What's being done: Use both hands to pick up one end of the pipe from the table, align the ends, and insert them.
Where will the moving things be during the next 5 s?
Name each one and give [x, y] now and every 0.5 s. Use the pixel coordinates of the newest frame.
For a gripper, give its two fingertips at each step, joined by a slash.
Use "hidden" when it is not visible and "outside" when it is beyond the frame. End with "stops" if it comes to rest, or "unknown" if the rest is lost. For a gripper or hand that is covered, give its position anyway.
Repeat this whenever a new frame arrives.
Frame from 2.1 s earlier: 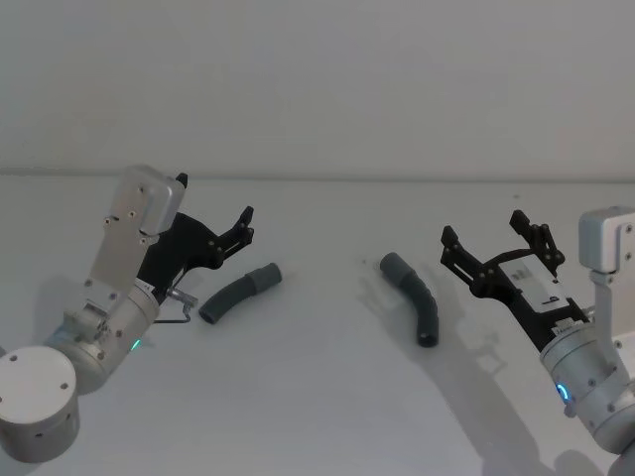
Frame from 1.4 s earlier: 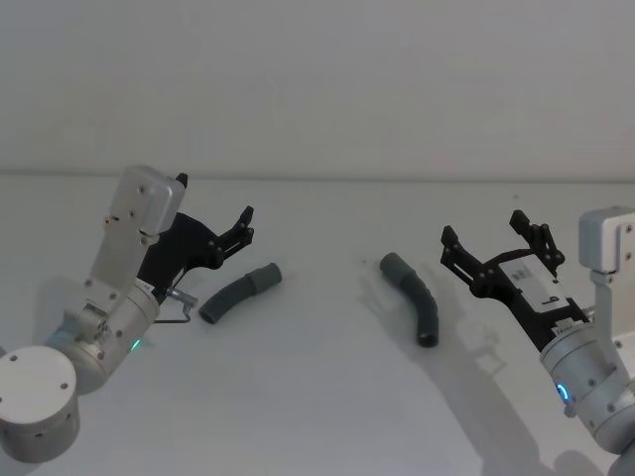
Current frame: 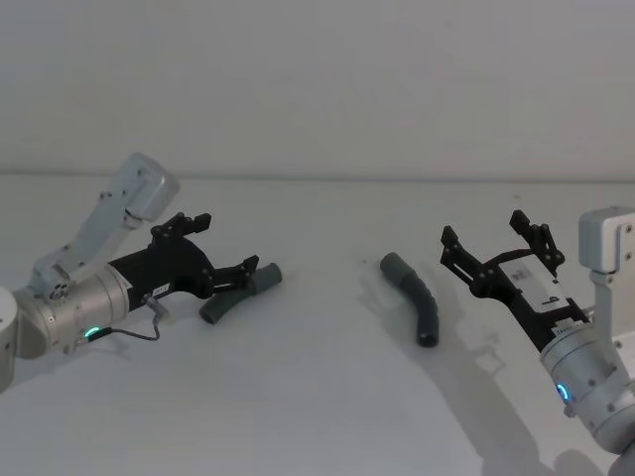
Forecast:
robot's left gripper: [210, 216]/[255, 258] [218, 221]/[261, 264] [220, 227]/[261, 270] [230, 237]/[270, 278] [237, 243]/[275, 283] [237, 248]/[275, 287] [241, 253]/[274, 285] [249, 262]/[264, 277] stops
robot's right gripper: [448, 231]/[514, 215] [448, 231]/[514, 215] [448, 231]/[514, 215] [448, 231]/[514, 215] [448, 231]/[514, 215] [448, 231]/[514, 215] [448, 231]/[514, 215] [448, 231]/[514, 215] [448, 231]/[514, 215] [439, 236]/[504, 217] [405, 260]/[462, 234]

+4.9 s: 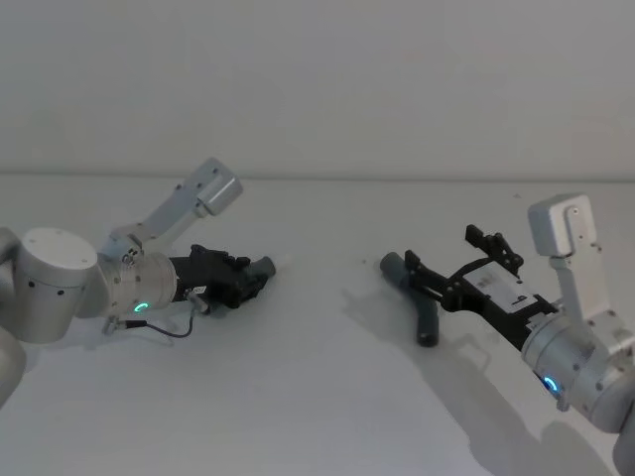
gray corrugated pipe with white connector: [239, 283] [239, 283] [239, 283] [239, 283] [239, 283] [239, 283] [239, 283] [239, 283] [240, 283] [253, 258] [245, 247]
gray corrugated pipe: [416, 296] [416, 296] [416, 296] [416, 296] [416, 296] [413, 296] [406, 299] [403, 299] [404, 297] [400, 262] [400, 226]
robot's left gripper: [249, 262]/[264, 276] [249, 262]/[264, 276] [249, 262]/[264, 276] [249, 262]/[264, 276] [249, 262]/[264, 276] [249, 262]/[264, 276] [249, 262]/[264, 276] [249, 262]/[264, 276] [250, 262]/[264, 276] [267, 237]/[280, 253] [267, 224]/[278, 242]
robot's right gripper: [410, 255]/[469, 229] [395, 276]/[449, 251] [391, 291]/[442, 266] [387, 297]/[436, 272] [382, 302]/[430, 277] [378, 304]/[425, 280] [386, 299]/[415, 284] [395, 295]/[408, 289] [394, 294]/[407, 288] [391, 258]/[404, 251] [390, 222]/[403, 213]

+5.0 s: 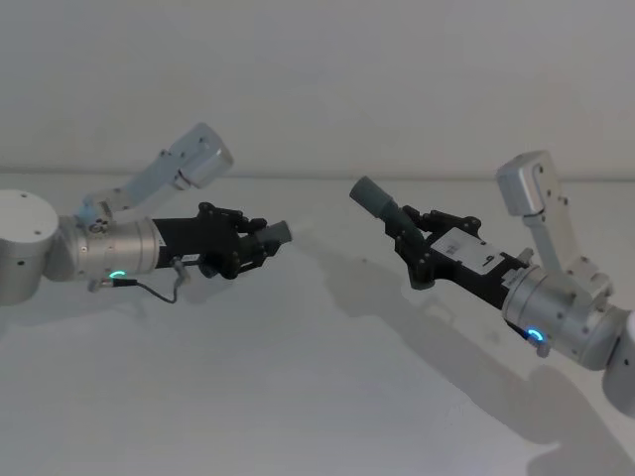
gray corrugated pipe with white connector: [245, 247] [234, 246] [237, 251] [239, 258] [237, 260] [238, 259] [236, 261] [233, 261] [232, 262] [234, 267] [237, 271]
gray corrugated pipe: [400, 226] [396, 235] [387, 257] [382, 273] [380, 285] [379, 289] [378, 290] [378, 291] [376, 290] [375, 286] [373, 286]
robot's left gripper: [267, 224]/[278, 242] [256, 224]/[264, 245] [261, 230]/[267, 252] [266, 239]/[271, 262] [265, 238]/[269, 262] [267, 239]/[271, 263] [267, 241]/[270, 265] [264, 241]/[267, 265] [263, 243]/[266, 267] [264, 247]/[267, 271] [268, 253]/[270, 277]
robot's right gripper: [390, 222]/[403, 213] [387, 232]/[398, 220] [376, 257]/[384, 243] [369, 274]/[377, 260] [366, 288]/[374, 273] [365, 290]/[372, 276] [363, 291]/[370, 277] [363, 292]/[370, 278] [362, 292]/[369, 278] [361, 288]/[368, 275] [359, 287]/[365, 274]

